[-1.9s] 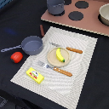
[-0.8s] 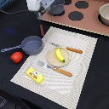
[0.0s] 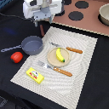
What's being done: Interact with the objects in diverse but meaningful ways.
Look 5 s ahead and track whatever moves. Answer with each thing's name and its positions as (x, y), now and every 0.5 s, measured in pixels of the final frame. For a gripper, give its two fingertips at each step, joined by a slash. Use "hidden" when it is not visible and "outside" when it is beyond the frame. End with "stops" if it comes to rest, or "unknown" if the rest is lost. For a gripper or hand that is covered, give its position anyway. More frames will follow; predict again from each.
brown toy sausage: (42, 30) (42, 30) (42, 30) (42, 30) (42, 30) (42, 30) (42, 30) (42, 31) (43, 30) (45, 22) (44, 18)
gripper: (38, 24)/(50, 21) (37, 27)/(50, 25) (37, 29)/(49, 27) (36, 31)/(49, 29) (36, 31)/(48, 30) (36, 32)/(48, 30) (36, 32)/(48, 30) (40, 31)/(45, 30) (42, 30)/(44, 30) (44, 20)/(46, 20) (43, 16)/(46, 15)

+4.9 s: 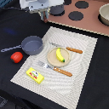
brown toy sausage: (45, 17) (38, 23) (28, 32) (18, 42) (7, 54) (6, 61) (9, 63) (7, 67) (10, 68) (14, 68) (14, 68)
red toy tomato: (17, 57) (17, 57) (17, 57) (17, 57) (17, 57) (17, 57) (17, 57) (17, 57) (17, 57) (18, 58) (20, 59)
gripper: (43, 16)/(46, 15) (37, 21)/(41, 20) (27, 30)/(30, 29) (15, 41)/(19, 40) (5, 53)/(9, 51) (4, 60)/(7, 59) (7, 63)/(11, 61) (4, 67)/(8, 65) (8, 68)/(12, 67) (10, 69)/(18, 65) (7, 70)/(23, 62)

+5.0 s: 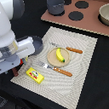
gripper: (7, 70)/(23, 63) (4, 64)/(23, 55) (8, 59)/(28, 54) (12, 53)/(30, 56) (12, 52)/(29, 55) (13, 52)/(29, 55) (12, 52)/(28, 56) (13, 54)/(28, 58) (14, 56)/(28, 59) (16, 57)/(26, 59) (17, 56)/(26, 58)

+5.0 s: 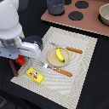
red toy tomato: (21, 60) (27, 48) (37, 36) (49, 25) (53, 22) (53, 23) (52, 25) (52, 27) (52, 29) (51, 29) (51, 29)
gripper: (17, 56)/(26, 58) (16, 46)/(25, 48) (32, 32)/(42, 33) (45, 22)/(55, 21) (49, 20)/(57, 18) (49, 21)/(55, 18) (49, 22)/(55, 19) (49, 26)/(54, 22) (49, 29)/(53, 25) (48, 28)/(56, 22) (51, 22)/(60, 15)

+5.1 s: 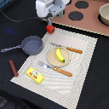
gripper: (51, 22)/(61, 15) (51, 25)/(61, 17) (44, 31)/(56, 25) (41, 36)/(53, 29) (37, 35)/(49, 29) (33, 34)/(45, 28) (34, 38)/(39, 28) (29, 44)/(32, 33) (28, 47)/(31, 36) (29, 50)/(33, 38) (30, 51)/(34, 40)

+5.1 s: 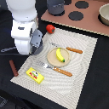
gray frying pan: (30, 46) (30, 46) (30, 46) (30, 46) (30, 46) (31, 45) (34, 45) (39, 41) (47, 33) (58, 22) (62, 16)
gripper: (31, 52)/(34, 40) (32, 54)/(35, 43) (32, 56)/(35, 44) (31, 57)/(35, 45) (31, 57)/(35, 46) (32, 54)/(33, 50) (33, 52)/(33, 52) (35, 52)/(36, 51) (45, 43)/(45, 42) (58, 28)/(58, 28) (66, 20)/(66, 20)

